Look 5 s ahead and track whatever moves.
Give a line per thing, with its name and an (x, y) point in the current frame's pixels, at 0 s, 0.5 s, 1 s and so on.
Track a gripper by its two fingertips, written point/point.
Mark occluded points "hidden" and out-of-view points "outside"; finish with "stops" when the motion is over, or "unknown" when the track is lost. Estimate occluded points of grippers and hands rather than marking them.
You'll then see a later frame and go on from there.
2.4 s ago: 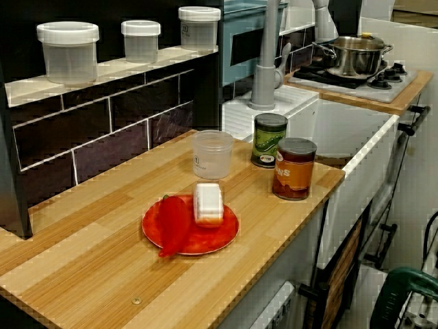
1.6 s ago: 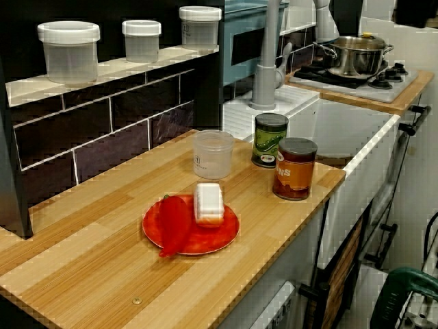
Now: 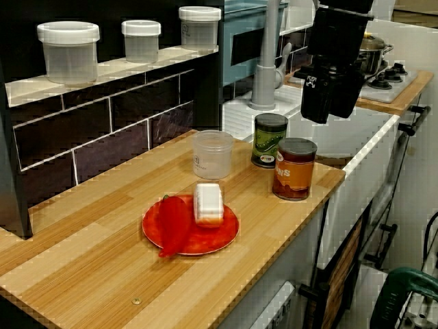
orange beans can: (294, 169) (294, 169) (294, 169) (294, 169) (294, 169) (294, 169) (294, 169) (294, 169) (292, 170) (286, 172) (274, 176)
black gripper: (313, 120)/(339, 114) (324, 121)/(345, 116) (334, 122)/(351, 117) (333, 125)/(347, 120) (324, 129)/(335, 125) (315, 134)/(324, 129) (311, 139)/(318, 134) (309, 143)/(316, 137) (304, 145)/(311, 138) (295, 145)/(303, 139) (279, 143)/(286, 137)

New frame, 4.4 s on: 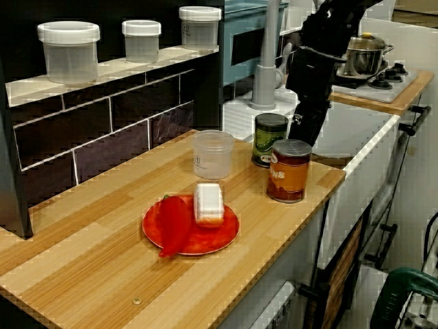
orange beans can: (289, 171) (276, 175) (269, 178) (269, 178) (268, 178) (268, 178) (268, 178) (268, 179) (268, 180) (268, 182) (261, 185)
black gripper: (298, 146)/(306, 139) (282, 143)/(290, 137) (273, 142)/(282, 137) (275, 144)/(288, 137) (277, 145)/(293, 138) (276, 147)/(295, 139) (269, 147)/(286, 142) (263, 149)/(280, 143) (261, 154)/(280, 147) (260, 159)/(279, 151) (246, 162)/(269, 153)

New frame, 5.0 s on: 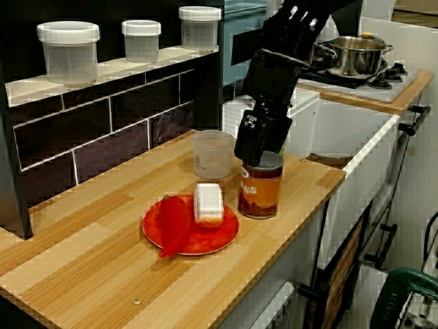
orange beans can: (261, 185) (258, 187) (254, 188) stops
black gripper: (246, 162)/(269, 153) (240, 151)/(262, 143) (233, 141)/(256, 132) (233, 134)/(256, 125) (260, 140)/(282, 130) (275, 151)/(296, 141) (282, 166)/(302, 156) (288, 179)/(306, 169) (288, 181)/(301, 173) (289, 183)/(297, 177) (288, 187)/(295, 180)

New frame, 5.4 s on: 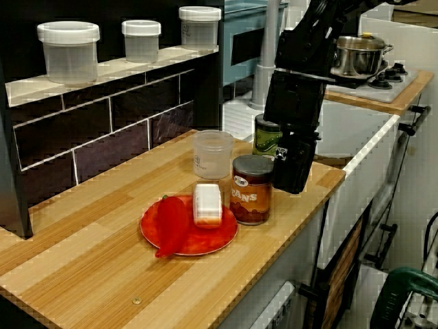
orange beans can: (252, 190) (245, 185) (238, 181) (229, 176) (220, 172) (215, 170) stops
black gripper: (287, 190)/(293, 182) (274, 186)/(281, 178) (262, 182)/(270, 174) (251, 176)/(260, 169) (241, 169)/(250, 162) (240, 165)/(247, 159) (252, 156)/(258, 150) (266, 145)/(273, 139) (275, 131)/(282, 127) (277, 114)/(284, 111) (275, 110)/(281, 107)

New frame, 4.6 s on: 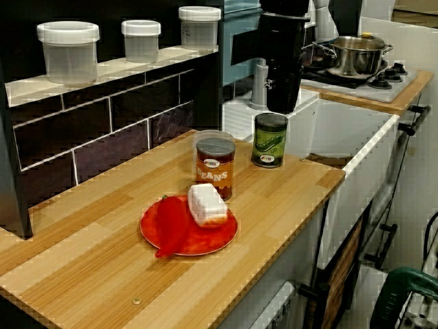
green peas can: (269, 141) (269, 141) (269, 141) (269, 141) (268, 142) (267, 144) (265, 148) (261, 157) (258, 162) (257, 167) (257, 168)
black gripper: (278, 111)/(284, 108) (275, 110)/(281, 107) (271, 108)/(277, 105) (268, 107)/(274, 104) (270, 116)/(275, 112) (273, 126)/(278, 123) (274, 134)/(278, 130) (271, 137)/(276, 132) stops

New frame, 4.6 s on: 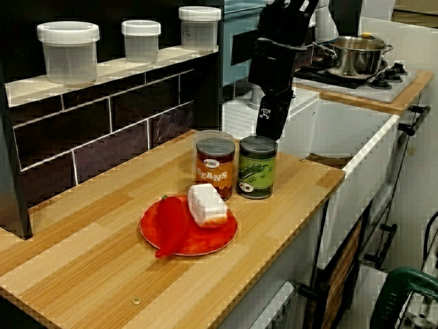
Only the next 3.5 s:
black gripper: (266, 139)/(272, 134) (270, 137)/(277, 132) (275, 135)/(281, 130) (272, 151)/(278, 145) (265, 164)/(273, 153) (258, 172)/(268, 158) (251, 180)/(264, 162) (252, 181)/(265, 163)

